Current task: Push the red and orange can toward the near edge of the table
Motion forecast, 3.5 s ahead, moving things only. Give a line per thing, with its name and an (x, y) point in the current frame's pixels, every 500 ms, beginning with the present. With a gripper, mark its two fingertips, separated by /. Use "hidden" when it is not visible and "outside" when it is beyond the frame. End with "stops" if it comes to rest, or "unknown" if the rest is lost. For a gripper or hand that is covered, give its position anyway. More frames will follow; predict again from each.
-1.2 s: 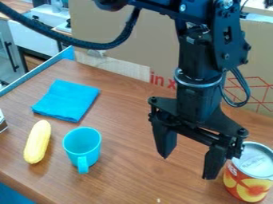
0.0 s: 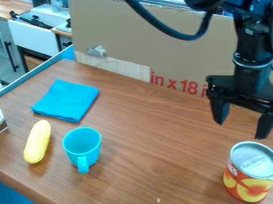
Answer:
red and orange can: (250, 172) (250, 172) (250, 172) (245, 184) (238, 199) (233, 202) (229, 202) (229, 202)
black robot gripper: (221, 124)/(259, 138) (235, 126)/(268, 140) (250, 139)/(271, 153) (246, 170)/(271, 184) (230, 197)/(271, 202) (217, 188)/(264, 194) (206, 161)/(251, 178) (158, 119)/(200, 135)

